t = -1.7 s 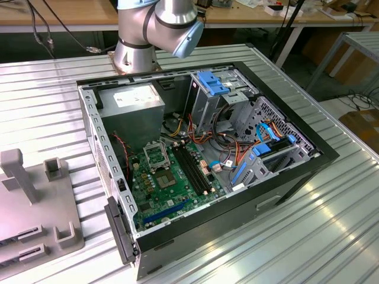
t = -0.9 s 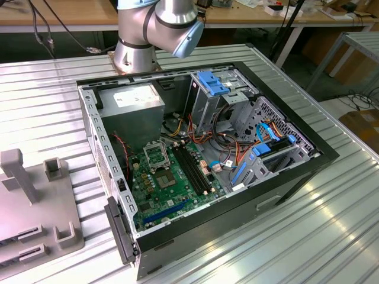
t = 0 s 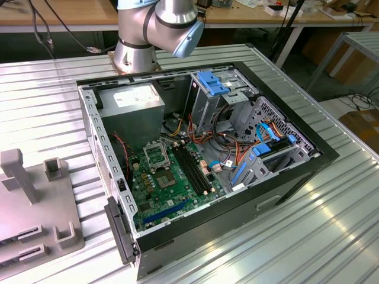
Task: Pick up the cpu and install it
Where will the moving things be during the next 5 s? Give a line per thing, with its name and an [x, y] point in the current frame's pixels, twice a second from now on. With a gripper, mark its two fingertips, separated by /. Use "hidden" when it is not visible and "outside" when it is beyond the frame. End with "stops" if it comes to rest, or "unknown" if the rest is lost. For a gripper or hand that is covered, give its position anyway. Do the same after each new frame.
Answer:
square silver CPU chip: hidden hidden hidden hidden hidden hidden hidden hidden [17, 138] [20, 138] [25, 137]
gripper: outside outside outside outside outside outside [8, 141]/outside [24, 138]/outside [34, 136]/[1, 142] [34, 136]/[2, 142] [43, 134]/[12, 140]

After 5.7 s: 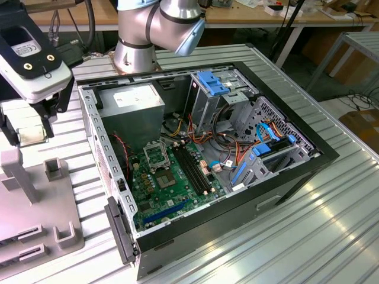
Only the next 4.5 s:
square silver CPU chip: [32, 135] [34, 135] [37, 134] [39, 134] [43, 133] [48, 132] [53, 131] [59, 130] [65, 129] [72, 127]
gripper: [47, 133]/[16, 139] [50, 133]/[19, 139] [52, 132]/[21, 138] [54, 132]/[24, 138] [58, 131]/[28, 137] [62, 130]/[32, 136] [68, 129]/[39, 135] [73, 128]/[44, 134] [78, 127]/[50, 133] [85, 126]/[57, 131]

